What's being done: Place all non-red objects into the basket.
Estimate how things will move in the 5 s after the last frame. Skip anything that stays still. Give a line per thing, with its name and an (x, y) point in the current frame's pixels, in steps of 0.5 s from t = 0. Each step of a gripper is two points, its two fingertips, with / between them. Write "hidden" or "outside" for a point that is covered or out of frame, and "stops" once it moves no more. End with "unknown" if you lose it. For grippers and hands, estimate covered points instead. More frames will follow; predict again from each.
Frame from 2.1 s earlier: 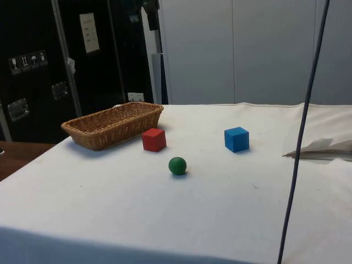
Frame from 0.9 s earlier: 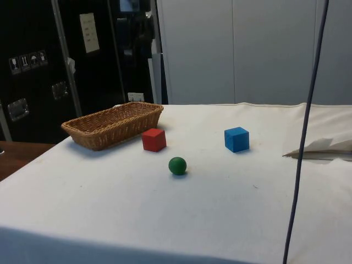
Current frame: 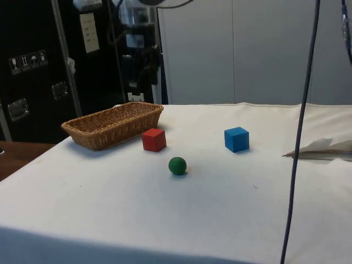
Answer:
black robot gripper: (135, 95)/(154, 84) (141, 107)/(159, 96) (143, 120)/(162, 108) (141, 131)/(161, 118) (140, 140)/(159, 128) (141, 144)/(160, 130) (143, 146)/(162, 133) (153, 145)/(172, 134) (164, 148)/(183, 137) (169, 156)/(188, 145) (169, 168)/(188, 156)

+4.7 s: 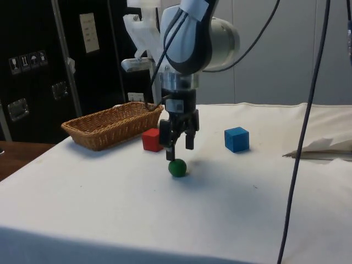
green ball: (178, 168) (176, 170) (172, 174) (170, 175) (168, 159) (163, 136) (155, 125) (145, 117) (136, 109) (137, 106) (141, 104)
black robot gripper: (171, 160)/(190, 148) (167, 174)/(187, 161) (164, 188)/(180, 174) (163, 190)/(175, 179) (161, 172)/(173, 165) (158, 148)/(169, 144) (149, 136)/(160, 132) (140, 127)/(151, 123) (131, 118)/(141, 115) (132, 115)/(142, 111) (136, 113)/(145, 109)

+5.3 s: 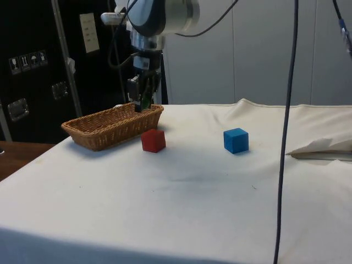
green ball: (143, 103) (142, 97) (142, 96) (137, 104) (137, 116) (139, 119) stops
black robot gripper: (138, 112)/(147, 108) (137, 106)/(147, 102) (137, 104)/(147, 101) (131, 113)/(142, 109) (130, 116)/(143, 111) (127, 111)/(142, 106) (125, 104)/(141, 99) (121, 97)/(138, 91) (124, 86)/(141, 81) (130, 79)/(147, 74) (138, 76)/(153, 72)

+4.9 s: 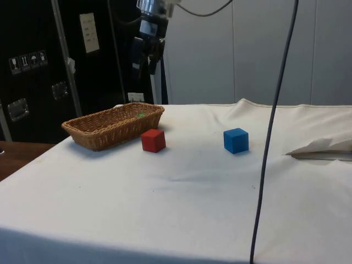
black robot gripper: (136, 78)/(152, 74) (146, 70)/(160, 68) (159, 67)/(169, 64) (170, 68)/(177, 62) (181, 69)/(183, 61) (190, 70)/(189, 61) (196, 72)/(192, 62) (209, 73)/(201, 62) (224, 83)/(212, 73) (232, 91)/(218, 82) (238, 101)/(223, 93)

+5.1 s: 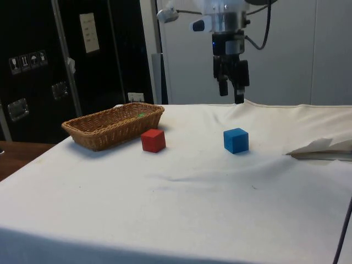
blue cube: (236, 141) (236, 141) (236, 141) (236, 141) (236, 141) (235, 139) (227, 129) (220, 119) (209, 110) (194, 103) (179, 96)
black robot gripper: (239, 103)/(224, 95) (242, 114)/(227, 104) (242, 128)/(227, 116) (242, 141)/(227, 127) (241, 150)/(228, 136) (236, 150)/(230, 138) (228, 140)/(223, 129) (220, 130)/(215, 120) (209, 121)/(205, 111) (193, 114)/(191, 105) (177, 107)/(177, 99)

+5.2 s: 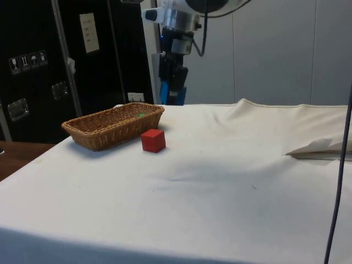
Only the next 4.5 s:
blue cube: (173, 94) (153, 92) (138, 95) (129, 94) (122, 90) (116, 91) (112, 92) (113, 100) (114, 108) (106, 117)
black robot gripper: (171, 104)/(171, 96) (150, 102)/(153, 95) (133, 104)/(139, 98) (124, 102)/(130, 96) (117, 99)/(124, 93) (110, 100)/(119, 93) (105, 102)/(115, 96) (107, 109)/(115, 103) (109, 117)/(116, 110) (107, 123)/(114, 111)

